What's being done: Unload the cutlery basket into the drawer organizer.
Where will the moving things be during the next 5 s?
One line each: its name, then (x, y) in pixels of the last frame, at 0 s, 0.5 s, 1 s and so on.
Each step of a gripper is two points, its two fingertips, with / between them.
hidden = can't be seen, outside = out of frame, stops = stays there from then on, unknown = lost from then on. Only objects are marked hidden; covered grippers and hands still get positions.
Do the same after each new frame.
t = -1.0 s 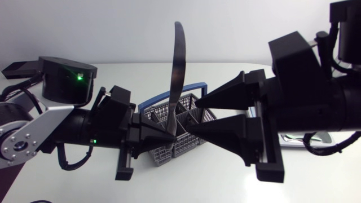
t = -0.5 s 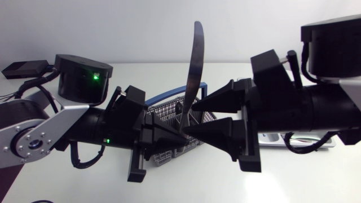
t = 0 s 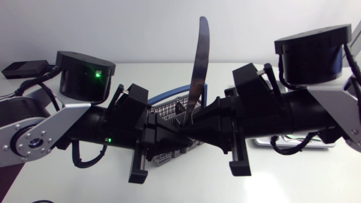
silver table knife: (197, 86) (208, 91) (287, 70) (328, 76) (310, 91) (295, 101) hidden hidden hidden hidden hidden
gray cutlery basket with blue handle: (176, 124) (176, 124) (176, 124) (174, 123) (174, 123) (174, 123) (174, 123) (172, 121) (168, 118) stops
robot's left gripper: (193, 143)/(193, 145) (185, 133)/(191, 155) (146, 118)/(158, 144) (136, 107)/(150, 135) (132, 111)/(147, 140) (119, 111)/(136, 137) (110, 112)/(128, 132) (126, 119)/(142, 137) (121, 111)/(137, 126) (119, 109)/(136, 123) (119, 108)/(136, 123)
robot's right gripper: (177, 133)/(178, 128) (186, 136)/(187, 135) (264, 96)/(265, 96) (317, 94)/(317, 94) (304, 108)/(304, 108) (296, 107)/(300, 107) (273, 103)/(284, 100) (213, 120)/(222, 113) (204, 124)/(213, 116) stops

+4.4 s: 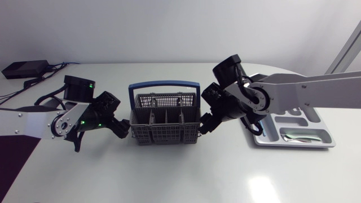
gray cutlery basket with blue handle: (165, 116) (167, 116) (169, 116) (169, 116) stops
robot's left gripper: (118, 108)/(134, 123) (119, 108)/(136, 123) (121, 107)/(137, 122) (122, 107)/(138, 122) (116, 100)/(133, 115) (122, 103)/(139, 119) (115, 103)/(132, 119) (112, 103)/(130, 119) (66, 88)/(94, 102) (47, 103)/(80, 112) (48, 123)/(79, 127)
robot's right gripper: (202, 123)/(211, 114) (202, 123)/(212, 114) (204, 125)/(214, 116) (206, 124)/(218, 113) (210, 125)/(227, 110) (216, 122)/(235, 107) (209, 132)/(227, 115) (209, 130)/(226, 113) (257, 105)/(285, 90) (285, 112)/(321, 102) (285, 122)/(320, 119)

